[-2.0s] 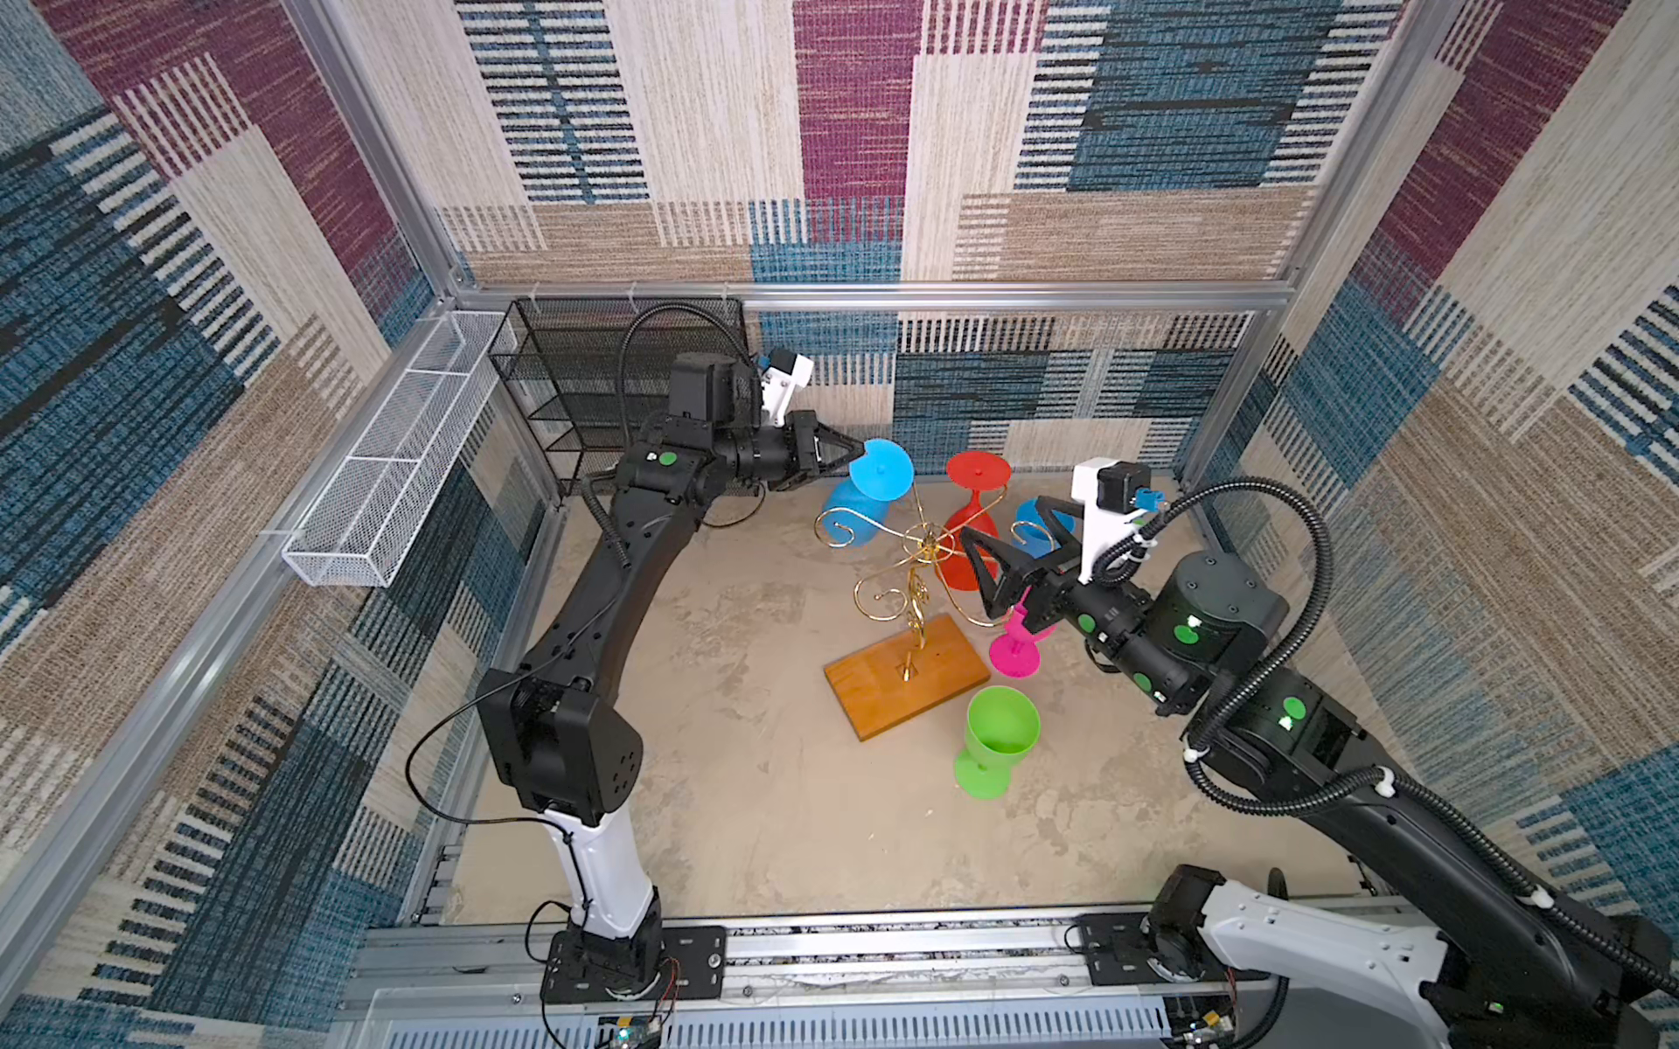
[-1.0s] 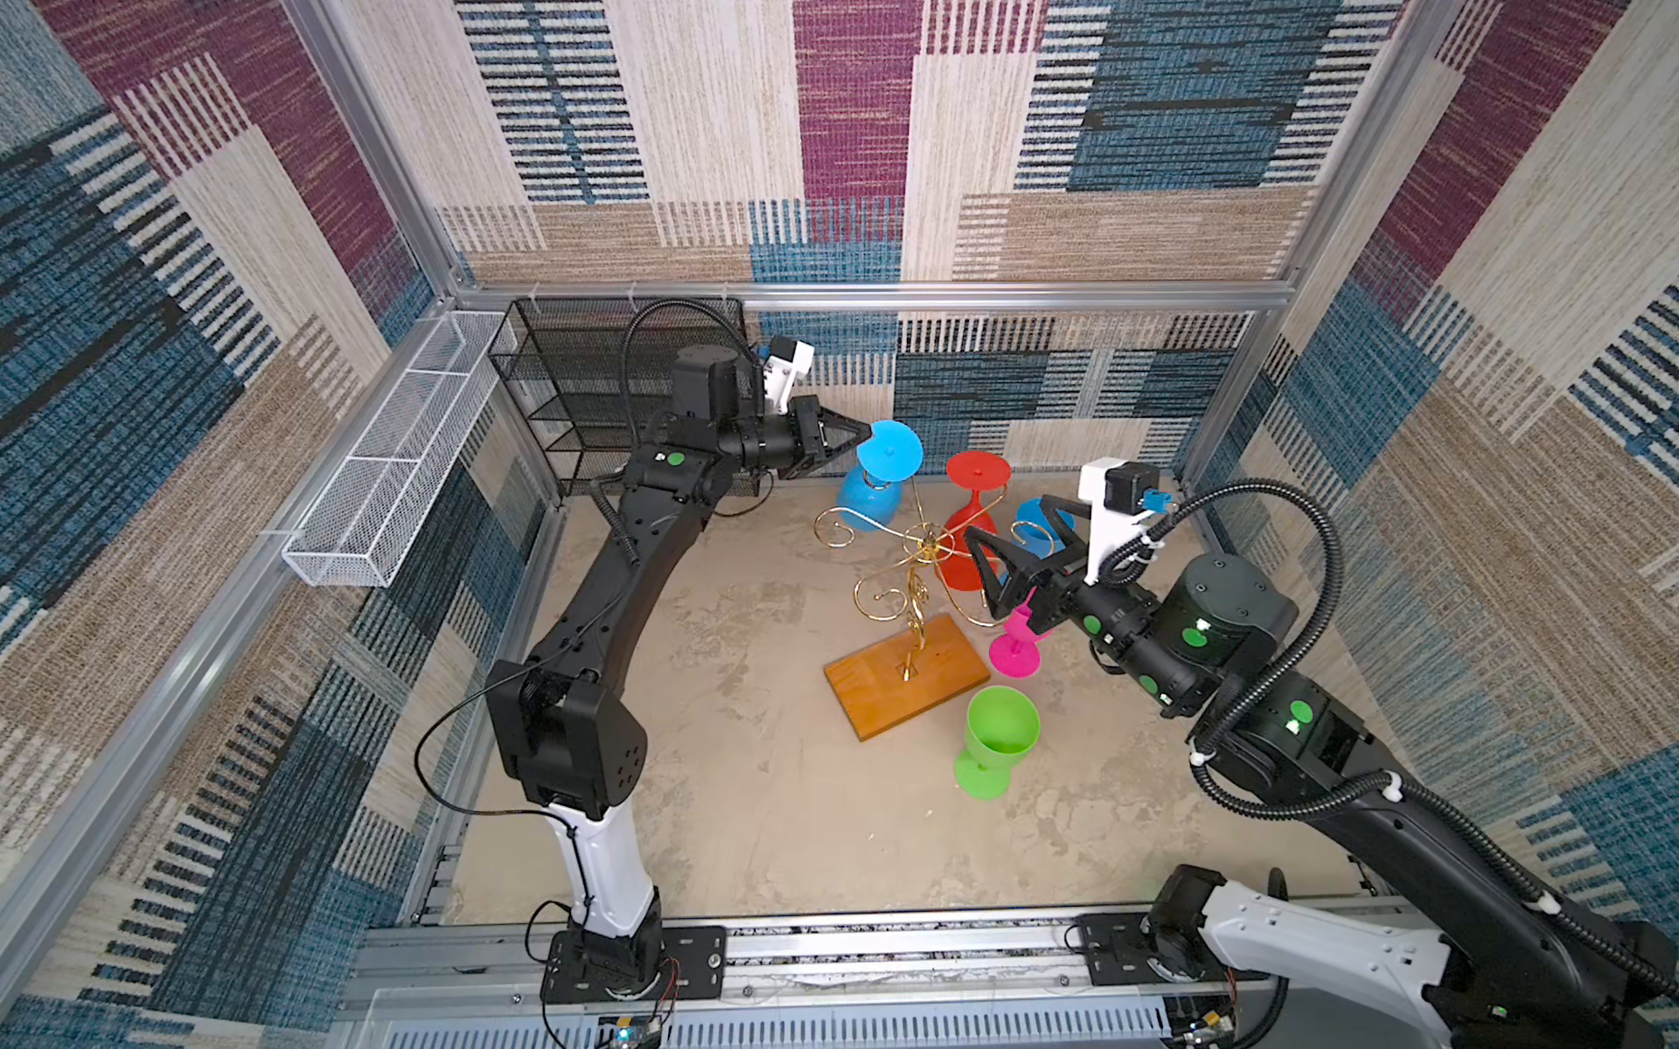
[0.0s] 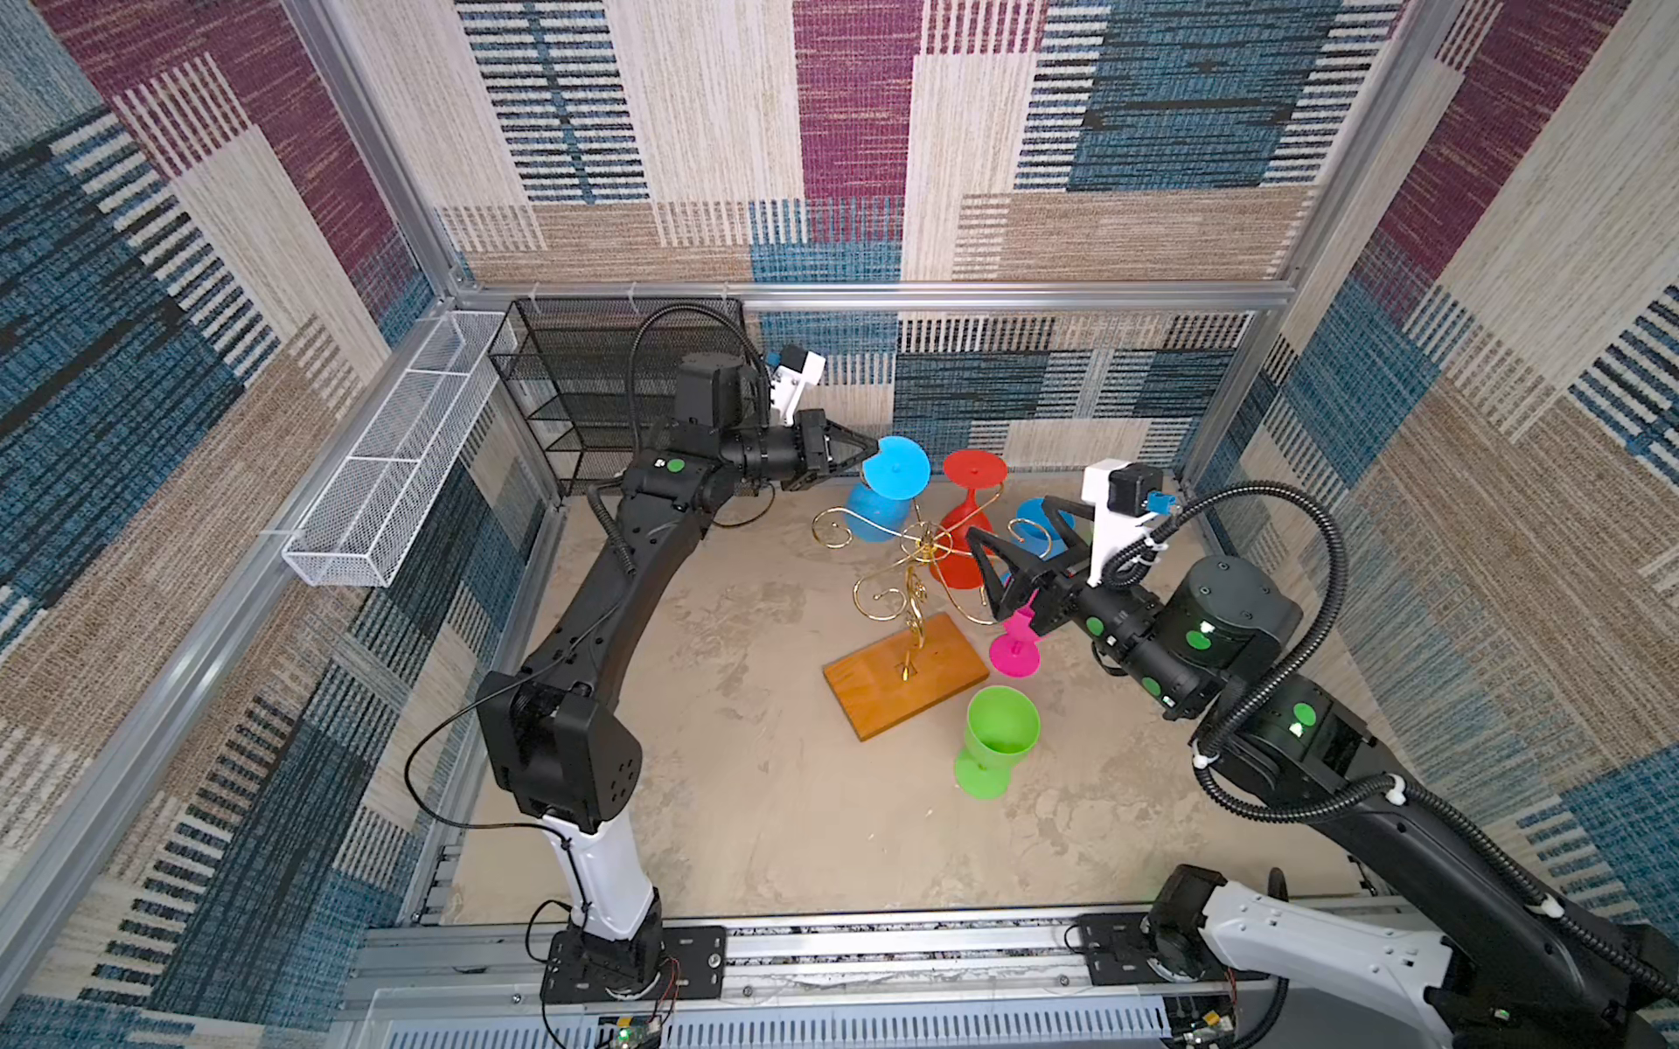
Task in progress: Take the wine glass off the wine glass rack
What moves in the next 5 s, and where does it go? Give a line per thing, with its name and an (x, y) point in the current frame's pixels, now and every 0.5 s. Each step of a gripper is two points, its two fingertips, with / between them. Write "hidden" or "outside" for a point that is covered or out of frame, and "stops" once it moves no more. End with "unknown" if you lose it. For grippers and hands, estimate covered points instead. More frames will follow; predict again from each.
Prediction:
blue plastic wine glass: (884, 496) (865, 503) (849, 502) (821, 485) (767, 433) (751, 403) (756, 409) (753, 412) (753, 414) (789, 419) (824, 424)
robot's left gripper: (876, 447)/(876, 447) (862, 455)/(863, 455) (842, 452)/(842, 452) (814, 444)/(814, 443) (720, 396)/(721, 396) (686, 363)/(685, 362) (685, 375)/(685, 374) (685, 378)/(685, 378) (687, 380)/(687, 379) (685, 373)/(676, 366) (705, 411)/(723, 424)
robot's right gripper: (970, 532)/(1042, 503) (973, 532)/(1045, 503) (975, 532)/(1047, 504) (974, 532)/(1046, 504) (915, 535)/(985, 493) (837, 522)/(898, 455) (764, 467)/(818, 387) (732, 454)/(783, 375) (739, 447)/(774, 391) (766, 446)/(805, 394) (818, 466)/(862, 422)

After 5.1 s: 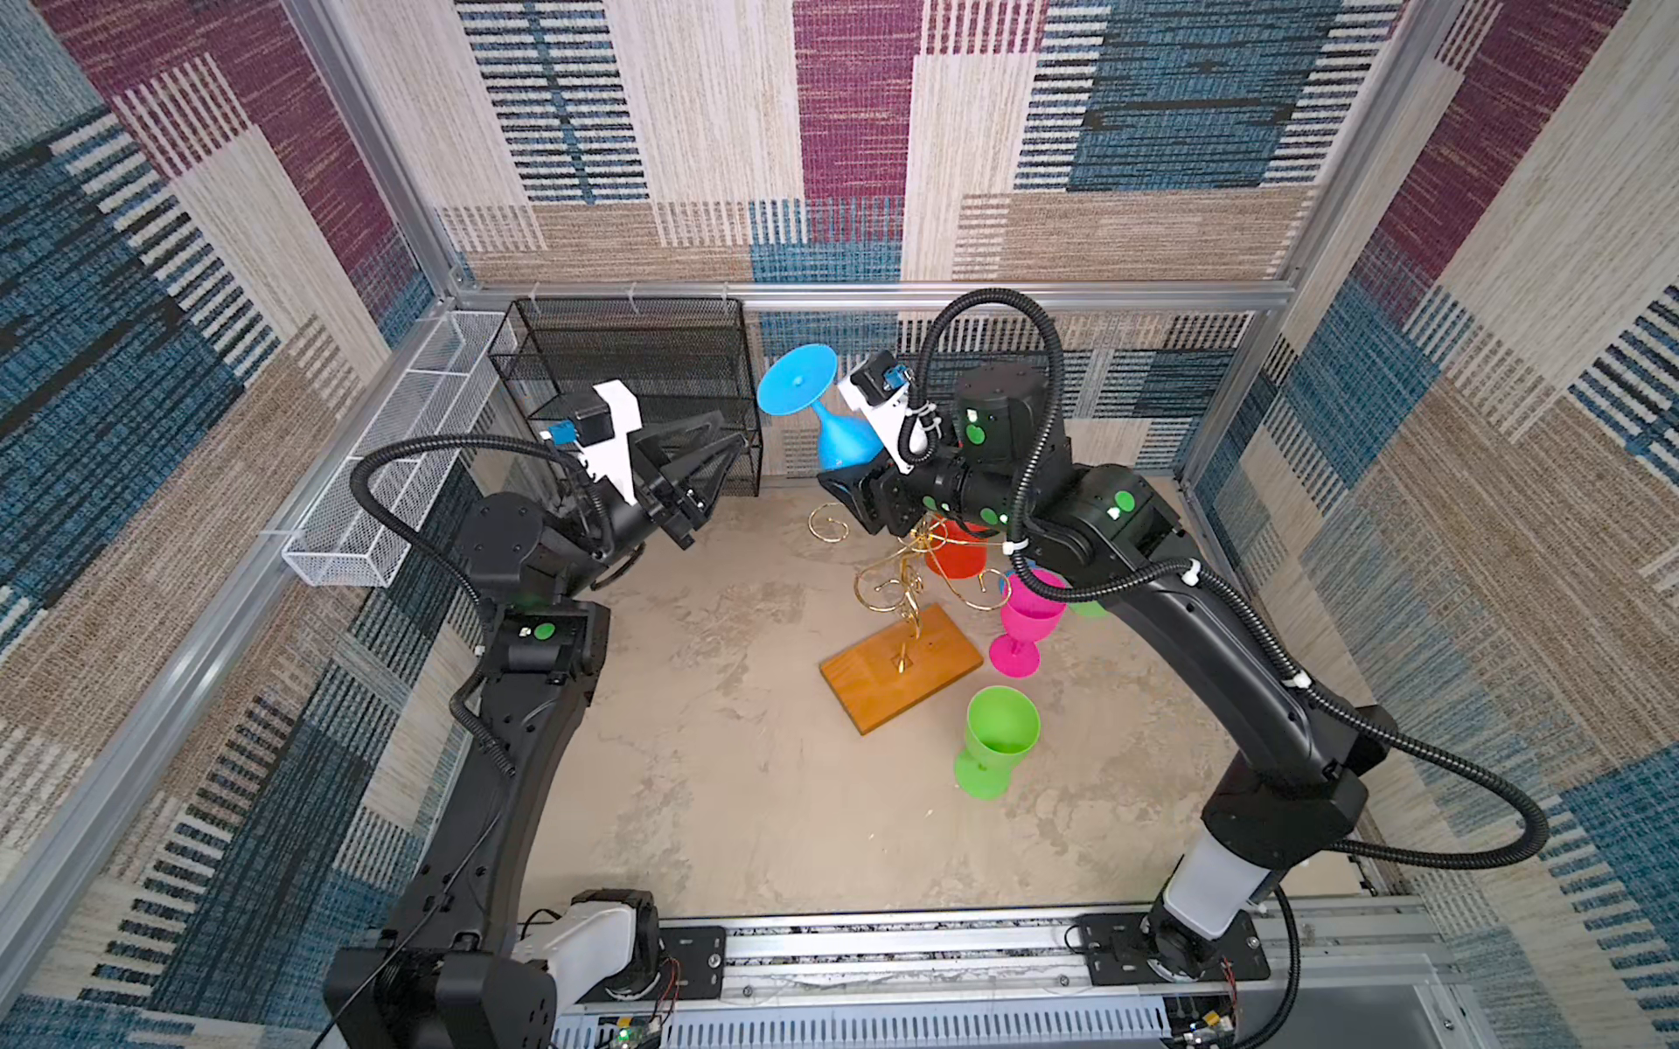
blue plastic wine glass: (832, 425) (820, 442) (808, 460) (804, 468) (771, 469) (751, 460) (748, 466) (750, 460) (750, 453) (746, 535) (754, 611)
robot's left gripper: (718, 417)/(739, 438) (740, 420)/(767, 455) (747, 413)/(769, 443) (753, 426)/(756, 429) (676, 448)/(678, 449) (662, 462)/(664, 462) (674, 471)/(676, 471) (667, 471)/(685, 476) (650, 497)/(679, 503) (562, 516)/(614, 507) (545, 532)/(600, 515)
robot's right gripper: (822, 478)/(865, 434) (814, 510)/(855, 467) (801, 524)/(840, 480) (798, 524)/(839, 478) (861, 486)/(910, 434) (842, 469)/(883, 436) (801, 447)/(815, 437) (802, 440)/(805, 438) (808, 428)/(811, 426) (789, 516)/(792, 514) (802, 609)/(804, 607)

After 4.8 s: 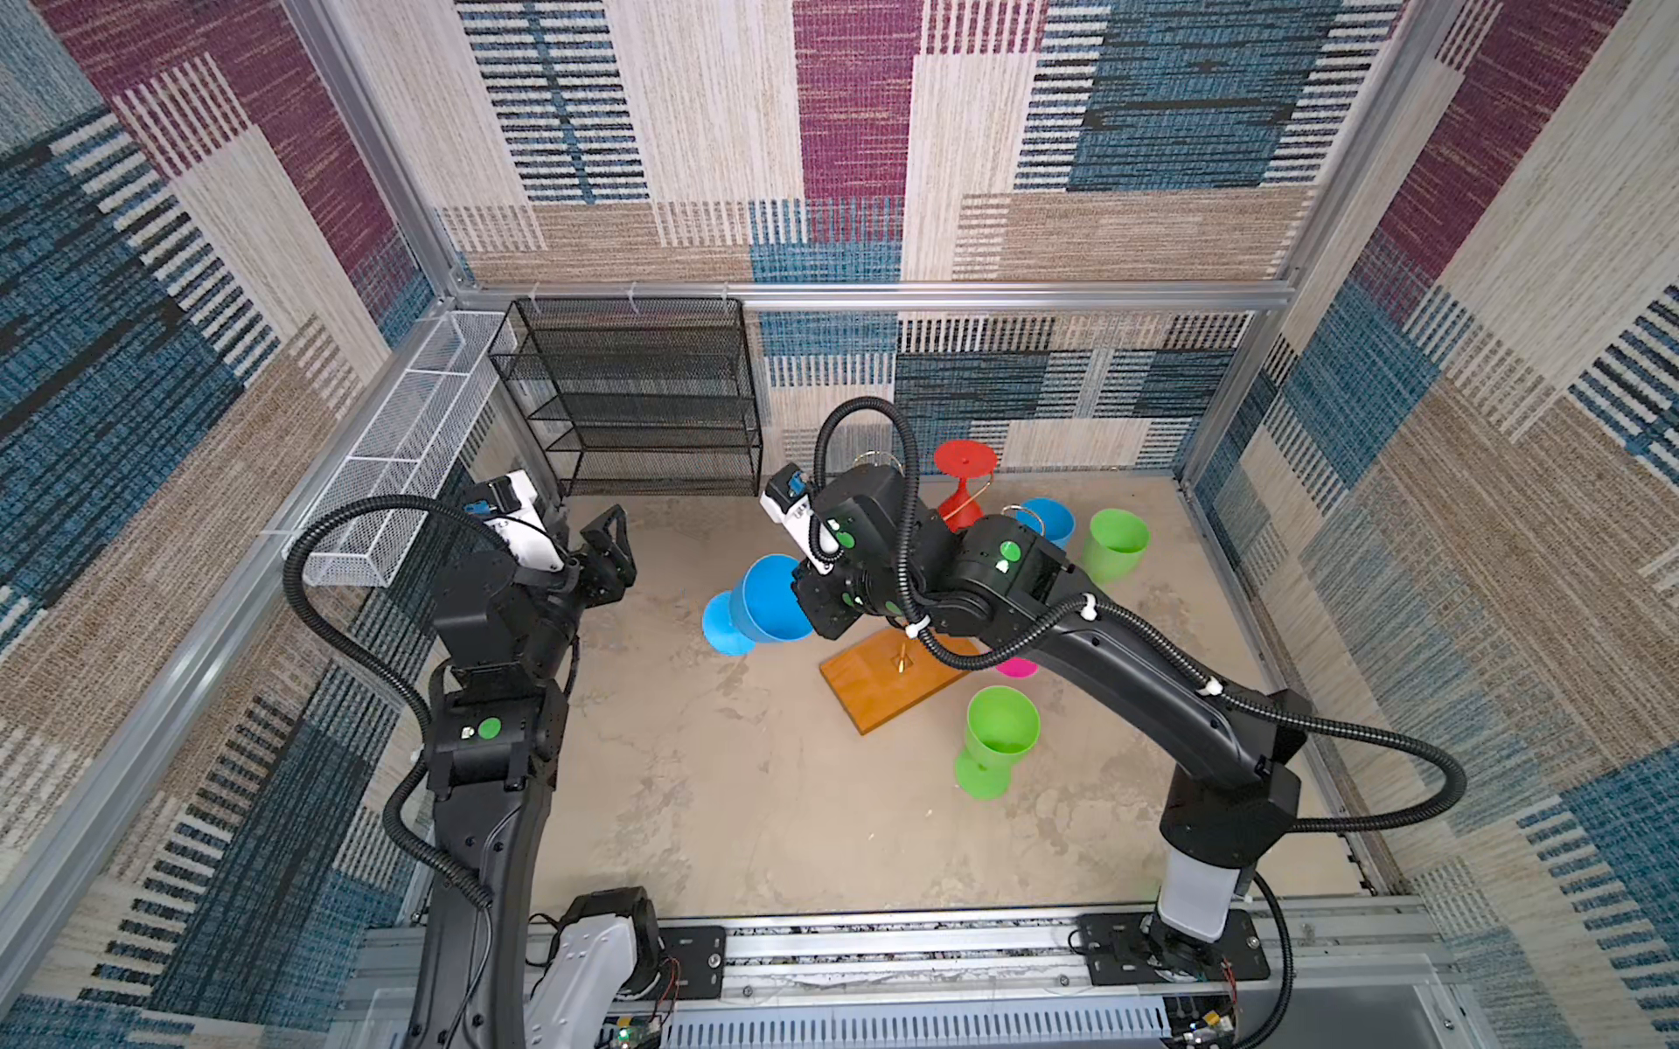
blue plastic wine glass: (758, 606) (748, 619) (738, 632) (726, 653) (728, 692) (737, 726) (743, 739) stops
robot's left gripper: (565, 524)/(618, 510) (541, 534)/(598, 518) (534, 530)/(592, 513) (533, 528)/(592, 511) (533, 528)/(591, 509) (531, 528)/(589, 509) (532, 529)/(590, 509) (532, 530)/(591, 511) (533, 531)/(591, 511) (534, 526)/(592, 507) (554, 506)/(611, 494)
robot's right gripper: (799, 575)/(801, 572) (782, 609)/(784, 607) (769, 577)/(772, 575) (755, 615)/(757, 612) (756, 658)/(758, 655) (754, 690)/(756, 687) (760, 707)/(762, 704) (751, 712)/(763, 693) (715, 681)/(739, 648) (768, 509)/(799, 480) (1001, 438)/(1033, 435)

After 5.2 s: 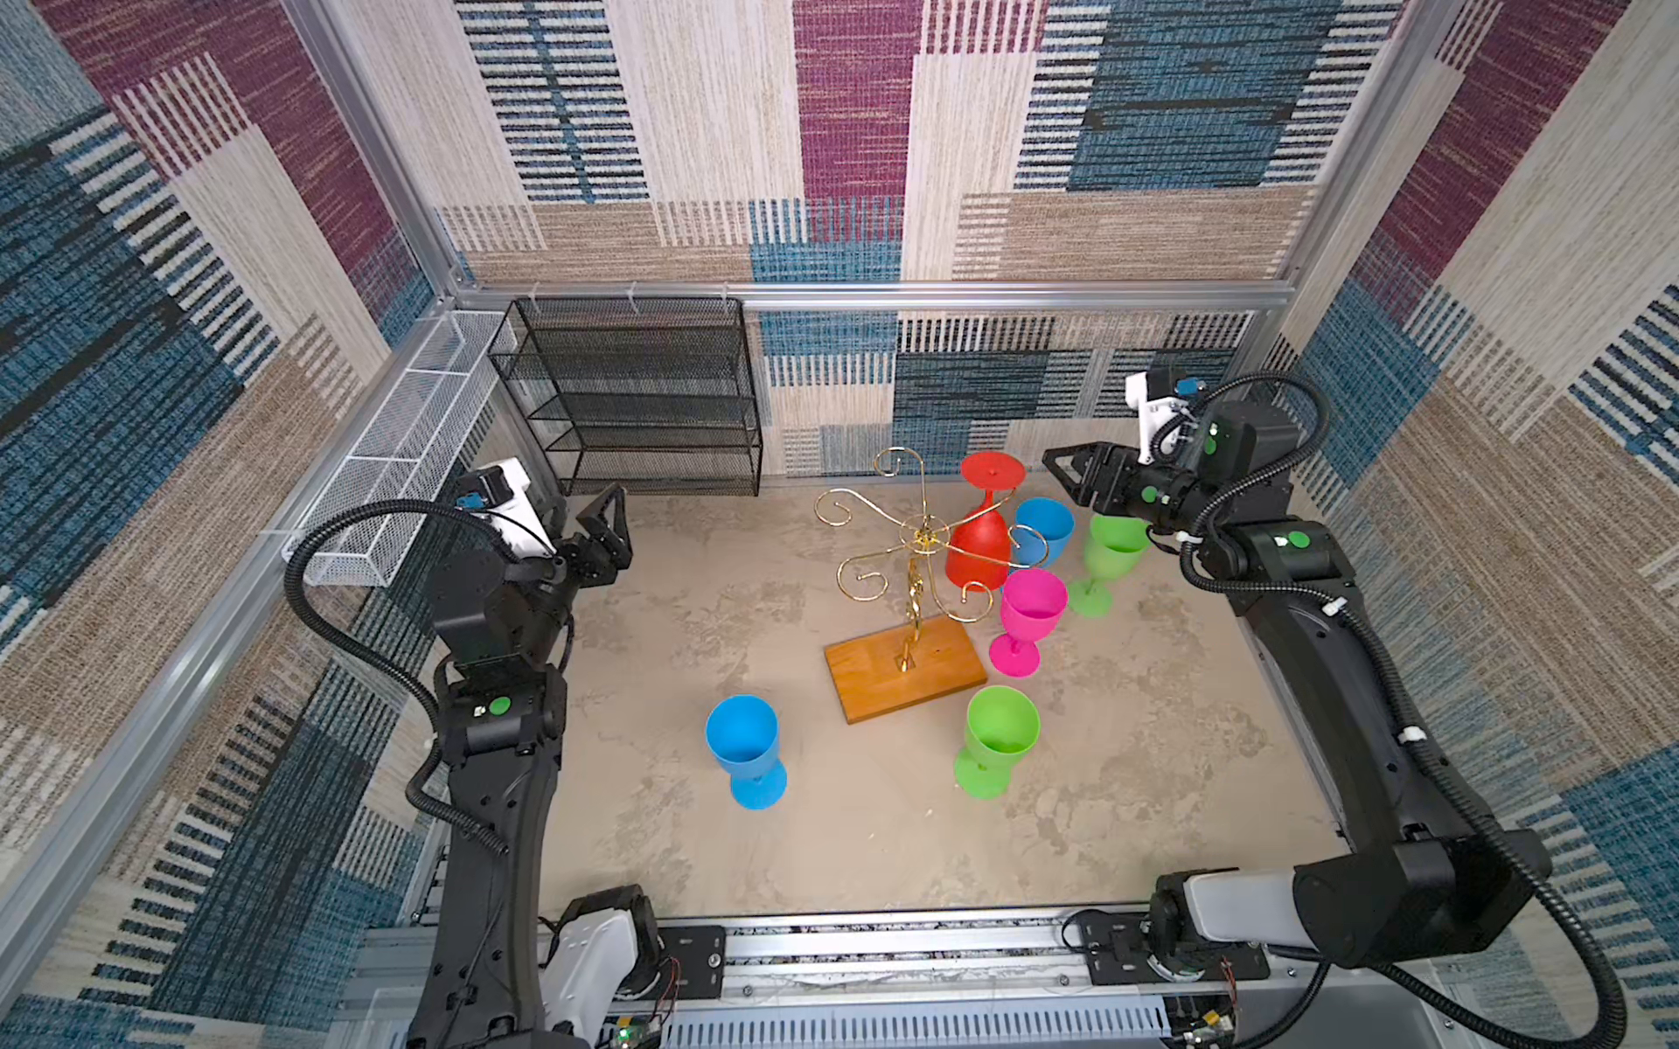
red plastic wine glass: (984, 527) (984, 527) (979, 519) (973, 507) (970, 498) (980, 496) (991, 494) (997, 495) (998, 499) stops
robot's right gripper: (1044, 456)/(1071, 460) (1033, 464)/(1051, 472) (1018, 465)/(1032, 472) (1006, 463)/(1013, 467) (1009, 458)/(1010, 459) (1012, 451)/(1013, 451) (1026, 444)/(1026, 445) (1036, 452)/(1036, 453) (1040, 457)/(1041, 458) stops

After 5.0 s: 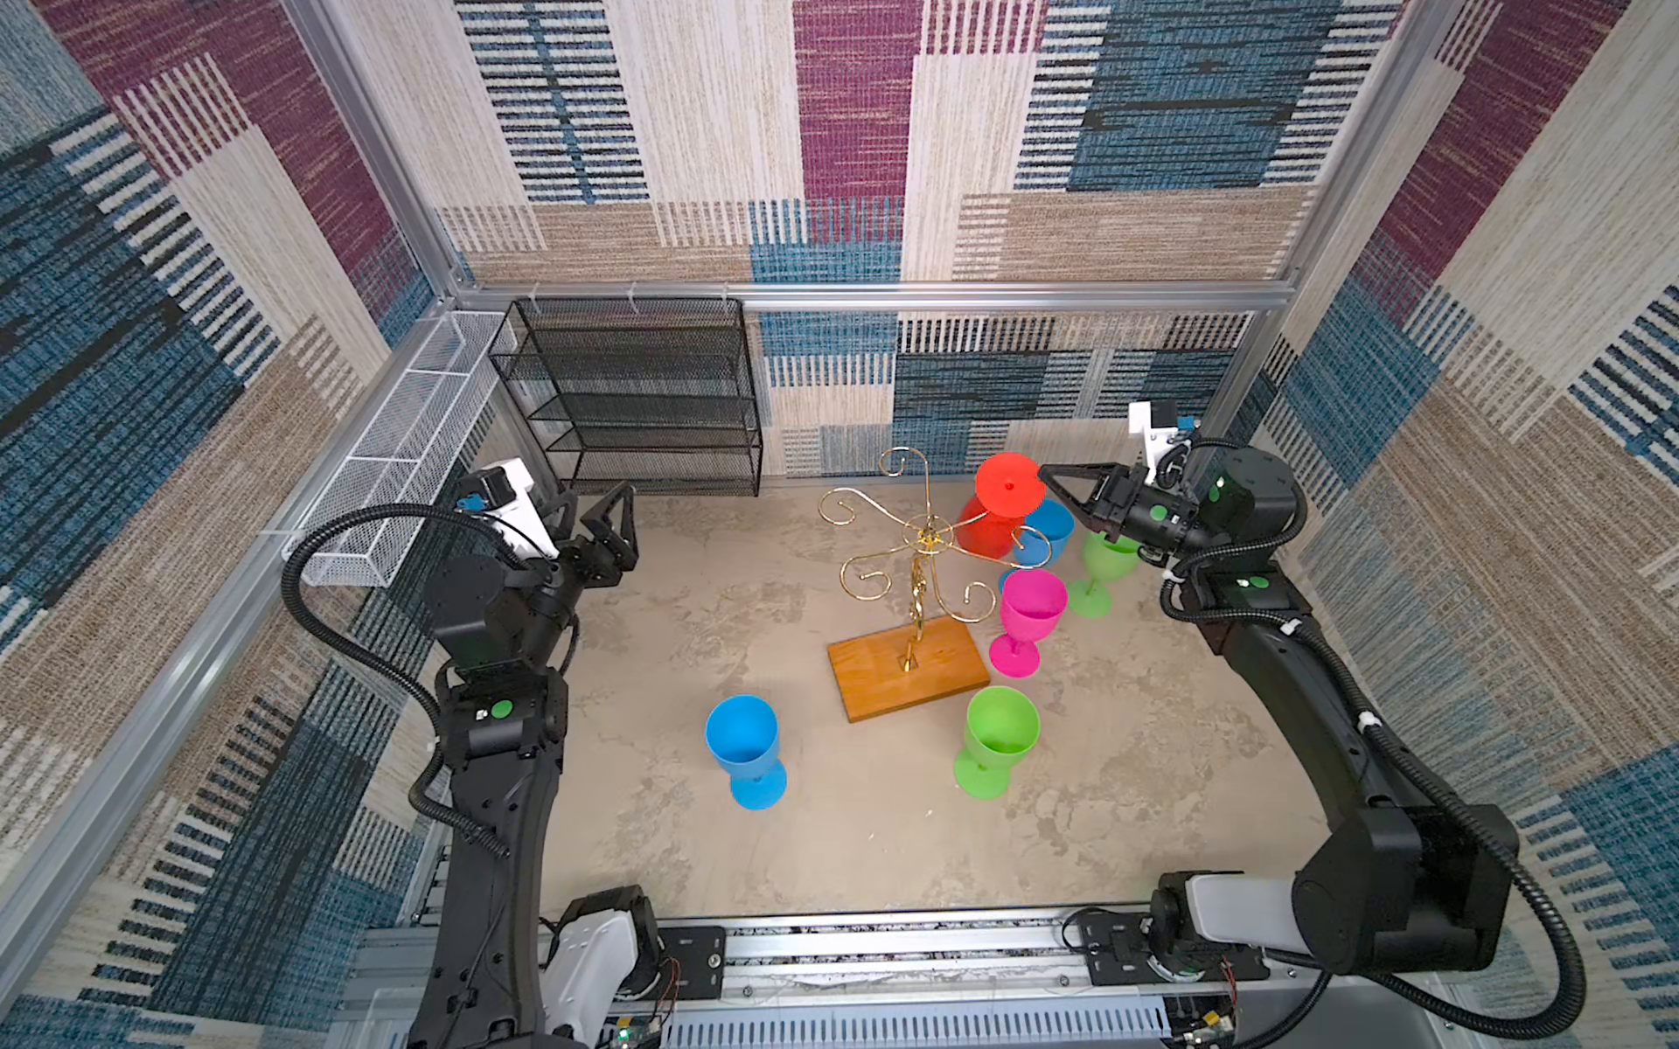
red plastic wine glass: (997, 509) (977, 494) (958, 480) (960, 441) (971, 414) (977, 412) (983, 409) (965, 393) (926, 352) (901, 373) (886, 399)
robot's left gripper: (574, 495)/(627, 487) (575, 494)/(627, 487) (585, 486)/(630, 478) (674, 450)/(703, 456) (821, 411)/(841, 421) (917, 400)/(933, 410) (969, 403)/(982, 410) (981, 404)/(982, 405) (907, 346)/(908, 346) (870, 368)/(870, 368) (852, 399)/(852, 398)
robot's right gripper: (1041, 471)/(1041, 471) (1023, 472)/(1023, 472) (1010, 438)/(1010, 439) (1007, 401)/(1007, 402) (1020, 378)/(1020, 379) (1027, 377)/(1028, 377) (1029, 378)/(1030, 378) (1026, 379)/(1026, 379) (1034, 410)/(1063, 386) (931, 464)/(997, 395) (887, 452)/(953, 382)

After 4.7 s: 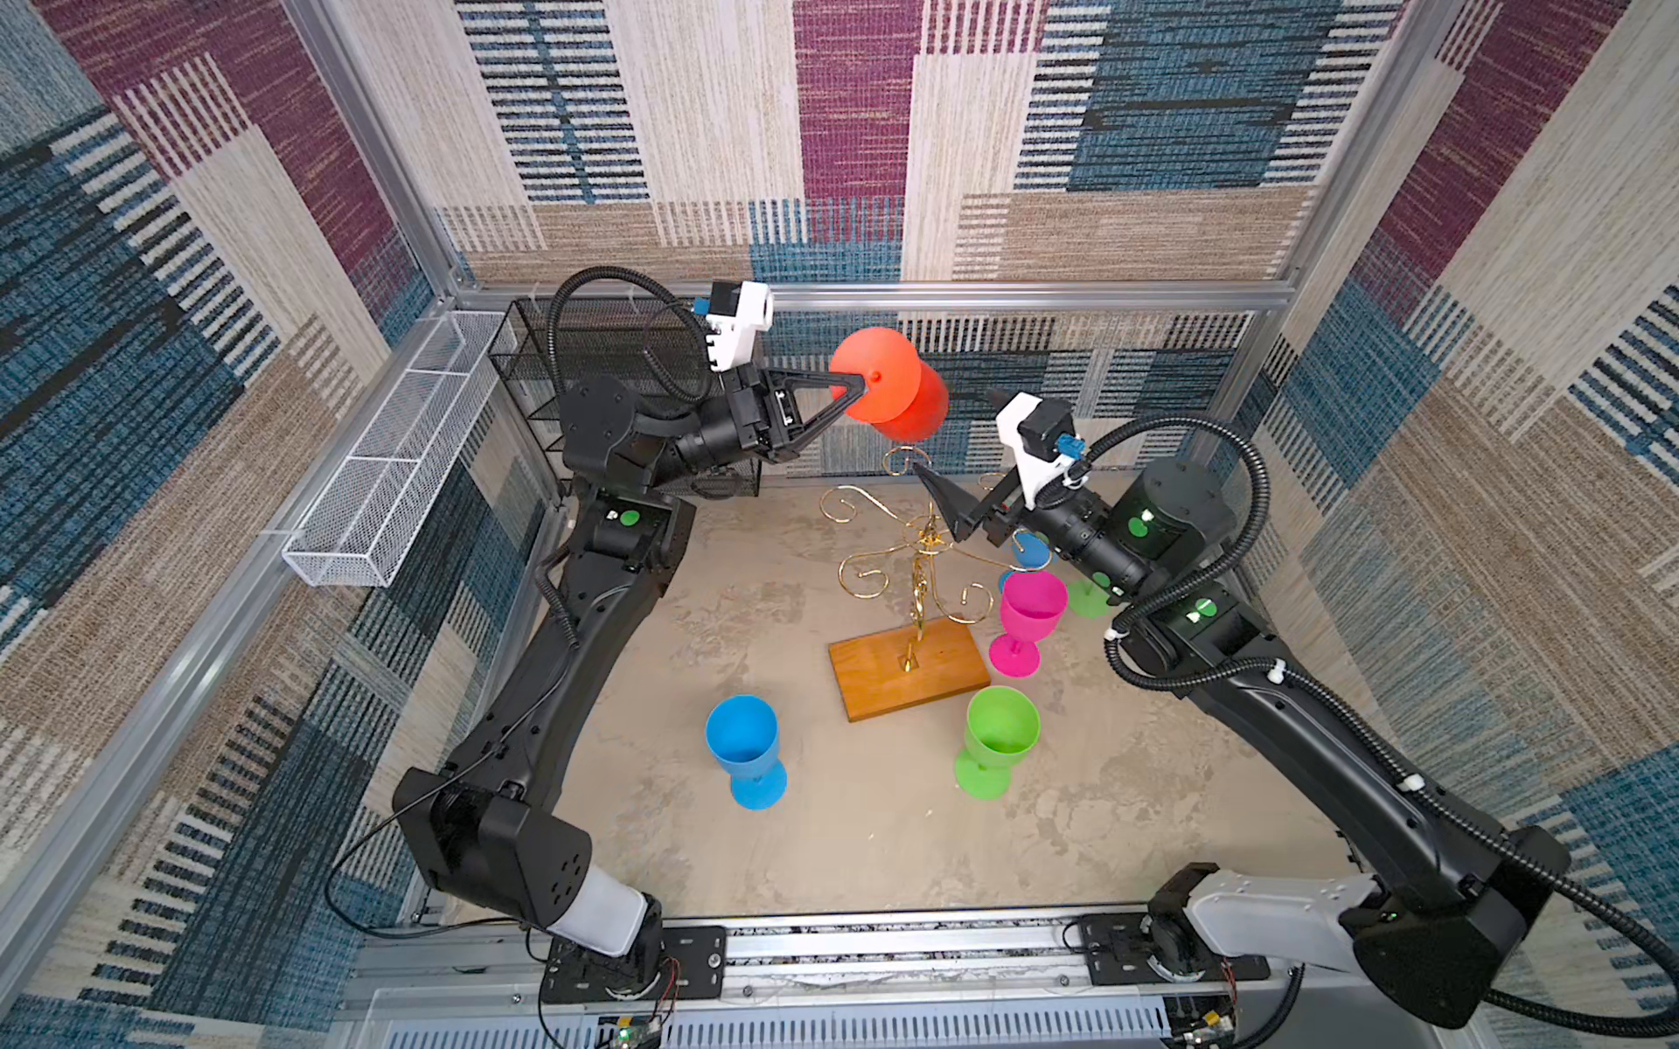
red plastic wine glass: (895, 391) (881, 404) (887, 395) (894, 384) (899, 388) (894, 397) (885, 406) (880, 413) stops
robot's left gripper: (861, 384)/(861, 384) (851, 401)/(851, 400) (845, 403)/(844, 403) (834, 402)/(831, 400) (782, 392)/(793, 406) (783, 412)/(812, 450) (802, 381)/(830, 422) (818, 360)/(844, 399) (835, 368)/(847, 388) (833, 372)/(835, 374) (827, 377)/(828, 379)
robot's right gripper: (916, 463)/(985, 394) (877, 446)/(942, 376) (856, 434)/(914, 369) (870, 429)/(908, 386) (880, 443)/(918, 401) (878, 459)/(914, 419) (874, 464)/(909, 425) (870, 473)/(904, 433) (866, 482)/(899, 441) stops

